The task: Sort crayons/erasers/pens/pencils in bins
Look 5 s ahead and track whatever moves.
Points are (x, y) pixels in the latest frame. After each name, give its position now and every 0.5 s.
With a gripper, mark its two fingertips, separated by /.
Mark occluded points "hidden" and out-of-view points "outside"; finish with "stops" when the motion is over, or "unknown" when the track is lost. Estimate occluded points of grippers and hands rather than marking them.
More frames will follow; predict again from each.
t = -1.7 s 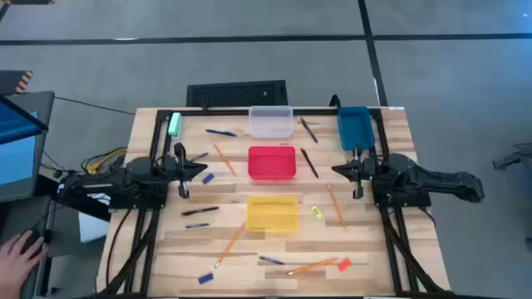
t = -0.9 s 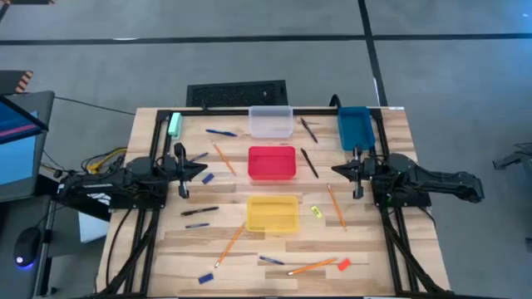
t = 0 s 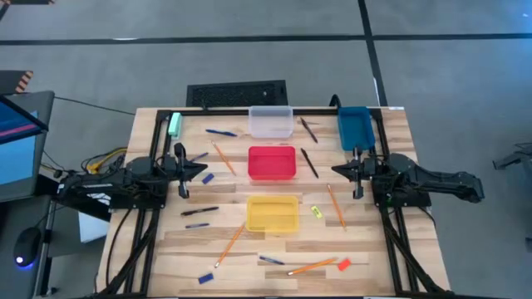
robot's left gripper: (208, 166)/(208, 166) (207, 165)/(207, 165) (206, 161)/(206, 162) (213, 156)/(213, 157) (216, 153)/(216, 153) (212, 158)/(212, 158) (203, 156)/(203, 156) (201, 149)/(203, 157) (200, 149)/(203, 155) (197, 146)/(200, 152) (197, 139)/(201, 148)

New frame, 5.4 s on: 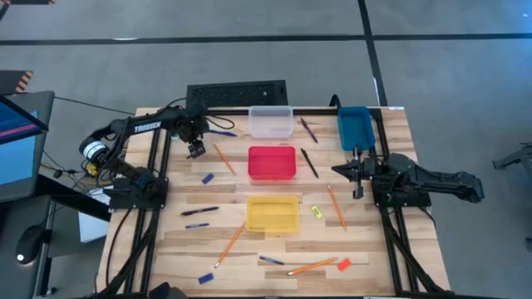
blue crayon: (196, 153) (196, 153) (196, 153) (196, 153) (196, 153) (195, 154) (195, 155) (195, 155) (200, 154) (210, 151) (221, 148)
robot's left gripper: (195, 137)/(199, 146) (197, 138)/(201, 147) (198, 139)/(201, 148) (198, 139)/(202, 148) (200, 141)/(203, 150) (202, 146)/(204, 151) (198, 145)/(203, 152) (191, 151)/(198, 159) (196, 157)/(199, 161) (198, 158)/(199, 158) (205, 155)/(206, 156)

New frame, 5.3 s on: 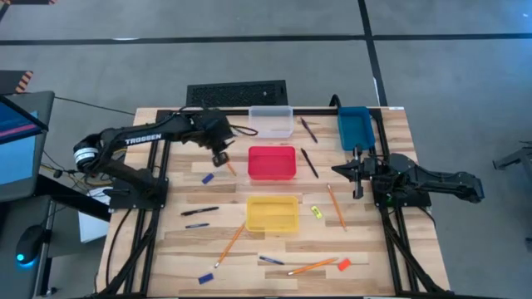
blue crayon: (227, 146) (264, 146) (274, 158) (274, 161) stops
robot's left gripper: (228, 145)/(229, 146) (268, 146)/(268, 147) (275, 160)/(275, 161) (274, 161)/(274, 163) (275, 160)/(275, 165) (283, 159)/(283, 160) (276, 163)/(276, 163) (259, 162)/(259, 162) (249, 157)/(249, 157) (242, 155)/(242, 155) (240, 151)/(240, 151)

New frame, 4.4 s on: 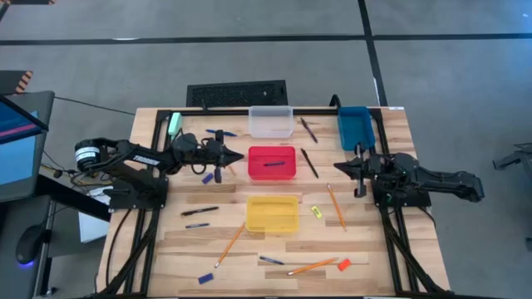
robot's right gripper: (335, 166)/(335, 166) (328, 163)/(328, 163) (324, 159)/(324, 159) (322, 159)/(324, 157) (316, 161)/(322, 155) (313, 163)/(320, 157) (308, 166)/(315, 160) (309, 167)/(313, 164) (312, 167)/(313, 165) (313, 167)/(313, 166) (316, 160)/(317, 160)

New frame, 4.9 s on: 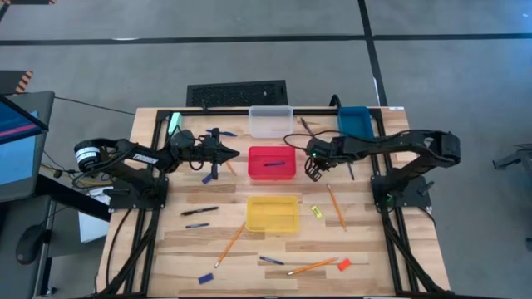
black pen: (317, 161) (308, 145) (297, 132) (280, 123) (270, 118) (271, 120) (271, 120) (272, 126) stops
robot's right gripper: (315, 162)/(316, 162) (313, 143)/(314, 142) (288, 120)/(288, 119) (274, 119)/(274, 118) (271, 121)/(271, 120) (274, 122)/(274, 122) (274, 123)/(274, 122) (274, 124)/(274, 120) (273, 116)/(273, 113) (280, 120)/(280, 120) (293, 143)/(293, 143)

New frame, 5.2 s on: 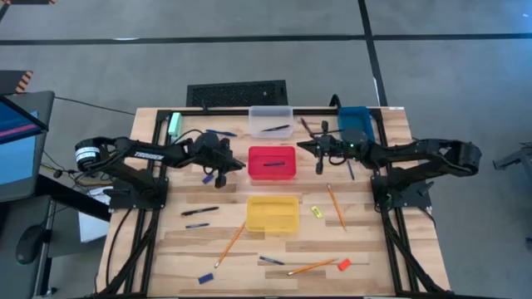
robot's left gripper: (242, 168)/(242, 168) (242, 159)/(242, 159) (248, 145)/(248, 145) (234, 166)/(234, 166) (222, 154)/(223, 157) (218, 148)/(223, 153) (225, 147)/(224, 154) (229, 156)/(226, 162) (227, 158)/(224, 162) (224, 161)/(224, 162) (219, 158)/(219, 158)
robot's right gripper: (297, 144)/(297, 144) (301, 132)/(301, 132) (300, 127)/(300, 127) (295, 140)/(295, 140) (293, 153)/(293, 153) (291, 163)/(291, 163) (290, 166)/(290, 166) (289, 171)/(289, 171) stops

